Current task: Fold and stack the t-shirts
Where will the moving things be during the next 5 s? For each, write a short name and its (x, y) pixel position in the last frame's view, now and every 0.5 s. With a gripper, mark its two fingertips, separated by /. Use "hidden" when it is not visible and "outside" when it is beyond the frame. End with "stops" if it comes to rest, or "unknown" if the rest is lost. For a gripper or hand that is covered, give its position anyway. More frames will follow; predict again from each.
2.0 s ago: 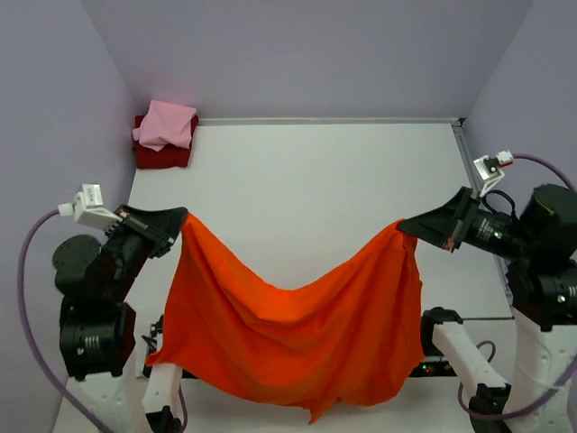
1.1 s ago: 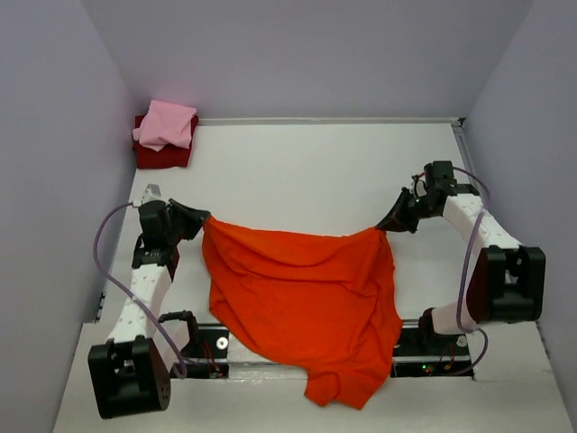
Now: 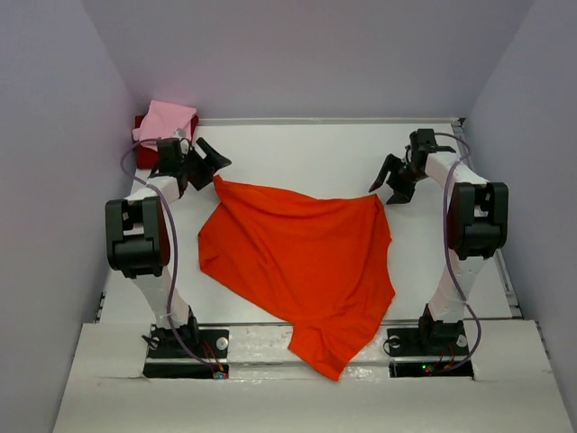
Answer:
orange t-shirt: (305, 260) (305, 260) (305, 260) (305, 260) (305, 260) (304, 260) (299, 264) (301, 256) (307, 248) stops
robot's left gripper: (215, 176)/(229, 162) (215, 164)/(231, 149) (233, 190)/(233, 189) (235, 231)/(235, 231) (222, 238)/(222, 238) (218, 249)/(218, 249) (202, 283)/(202, 283) (201, 274)/(201, 274) (212, 213)/(212, 213) (211, 168)/(214, 164) (209, 180)/(218, 166)
robot's right gripper: (371, 191)/(387, 202) (377, 172)/(394, 183) (360, 215)/(360, 215) (349, 220)/(349, 220) (346, 220)/(346, 220) (345, 213)/(345, 213) (345, 213)/(345, 213) (353, 194)/(353, 194) (355, 198)/(355, 198) (353, 200)/(353, 200) (352, 194)/(352, 194)

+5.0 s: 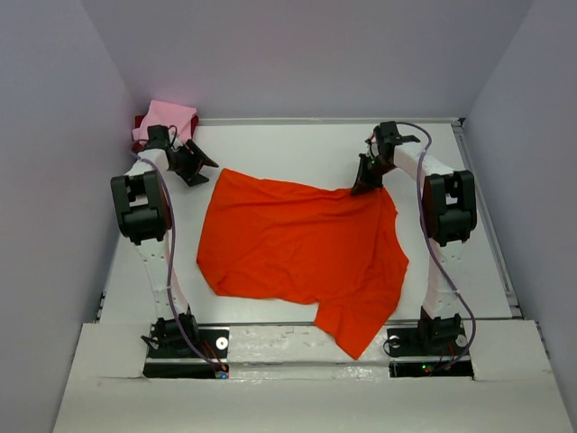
robot's left gripper: (209, 180)/(218, 166) (223, 171)/(230, 161) (233, 176)/(233, 176) (209, 180)/(209, 180) (207, 162)/(207, 162) (209, 169)/(209, 169) (209, 168)/(209, 168) (209, 168)/(209, 168) (209, 169)/(209, 169) (207, 165)/(207, 165) (206, 164)/(206, 164)
robot's right gripper: (352, 194)/(352, 194) (352, 193)/(352, 193) (352, 193)/(352, 193) (352, 194)/(352, 194) (359, 157)/(370, 164) (373, 167)/(385, 178) (371, 169)/(383, 179) (367, 172)/(378, 182) (362, 180)/(362, 180) (375, 174)/(375, 174) (380, 171)/(380, 171)

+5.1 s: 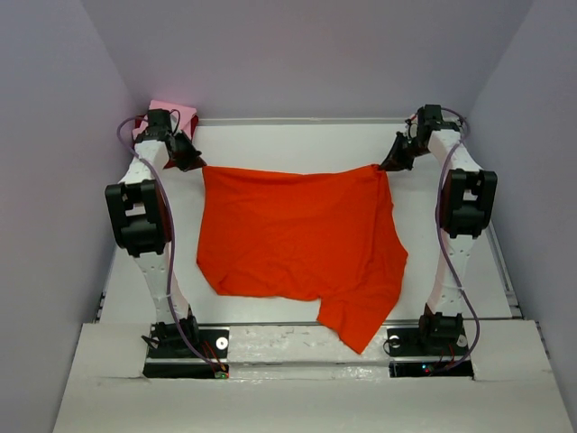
orange t-shirt: (305, 241) (305, 238) (305, 244) (305, 247) (306, 250) (307, 251) (307, 251) (307, 255) (307, 260) stops
robot's left gripper: (205, 164)/(205, 164) (202, 163)/(202, 163) (204, 173)/(204, 173) (203, 178)/(203, 178) (203, 193)/(203, 193) (196, 194)/(196, 194) (197, 193)/(197, 193) (201, 204)/(201, 204) (215, 221)/(215, 221) (203, 229)/(223, 212) (212, 216)/(225, 205)
robot's right gripper: (380, 170)/(380, 170) (383, 164)/(383, 164) (384, 182)/(384, 182) (389, 187)/(389, 187) (391, 200)/(391, 200) (395, 194)/(395, 194) (399, 197)/(399, 197) (397, 204)/(397, 204) (394, 219)/(394, 219) (395, 227)/(395, 227) (395, 235)/(395, 235)

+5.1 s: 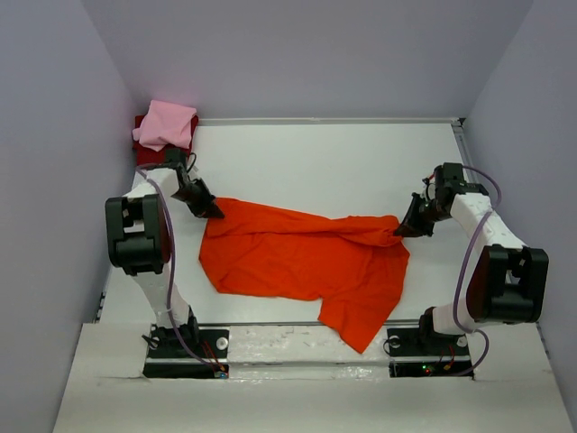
orange t-shirt: (308, 261) (316, 262) (310, 261) (310, 263) (310, 266) (310, 267) (310, 267) (310, 267) (312, 266) (317, 261) (319, 254)
robot's left gripper: (225, 216)/(225, 216) (250, 220)/(250, 220) (237, 212)/(237, 212) (217, 204)/(217, 204) (220, 195)/(220, 195) (223, 202)/(230, 195) (207, 198)/(221, 186) (213, 200)/(226, 187) (236, 198)/(242, 193) (239, 198)/(239, 198) (217, 205)/(217, 205)
robot's right gripper: (395, 235)/(395, 235) (395, 236)/(395, 236) (398, 255)/(398, 255) (387, 268)/(405, 282) (388, 233)/(406, 247) (392, 239)/(408, 254) (395, 245)/(410, 262) (392, 245)/(404, 258) (393, 247)/(399, 254) (397, 247)/(397, 247) (395, 220)/(395, 220)

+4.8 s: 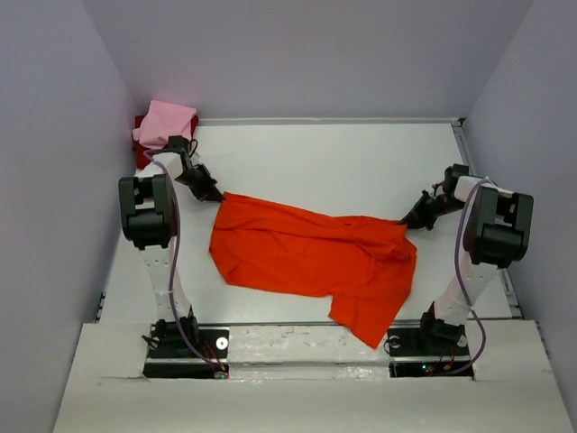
orange t-shirt: (321, 257) (314, 249) (308, 237) (309, 232) stops
robot's left gripper: (224, 200)/(224, 200) (212, 210)/(212, 210) (203, 198)/(203, 198) (198, 203)/(203, 198) (190, 204)/(207, 187) (207, 187)/(221, 171) (221, 195)/(234, 180) stops
robot's right gripper: (398, 227)/(398, 227) (381, 204)/(381, 204) (380, 193)/(380, 193) (379, 189)/(380, 190) (379, 173)/(387, 181) (378, 168)/(386, 175) (379, 169)/(387, 177) (380, 177)/(388, 184) (381, 178)/(388, 184) (382, 180)/(390, 187) (377, 186)/(378, 186)

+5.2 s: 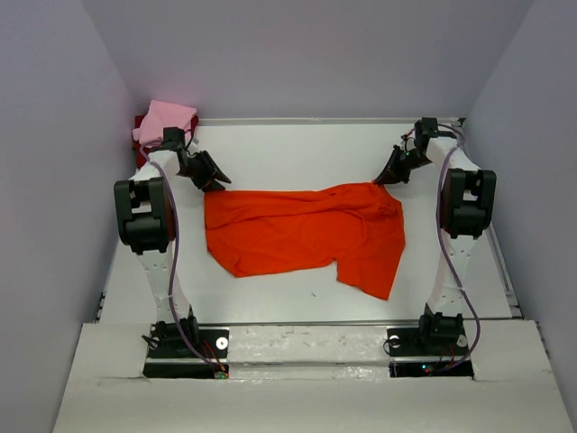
orange t-shirt: (310, 231) (310, 231) (310, 231) (310, 230) (310, 230) (310, 232) (309, 235) (308, 235) (298, 232) stops
robot's left gripper: (225, 188)/(230, 182) (228, 187)/(228, 187) (244, 207)/(244, 207) (245, 210)/(245, 210) (245, 205)/(245, 205) (245, 205)/(245, 205) (245, 203)/(245, 203) (241, 203)/(241, 203) (227, 203)/(227, 203) (227, 203)/(227, 203) (261, 206)/(266, 202)
robot's right gripper: (375, 184)/(375, 184) (376, 183)/(376, 183) (375, 183)/(375, 183) (373, 174)/(373, 174) (376, 223)/(376, 223) (376, 246)/(376, 246) (364, 237)/(384, 252) (367, 217)/(385, 231) (375, 218)/(391, 233) (370, 215)/(383, 231) (366, 209)/(377, 225)

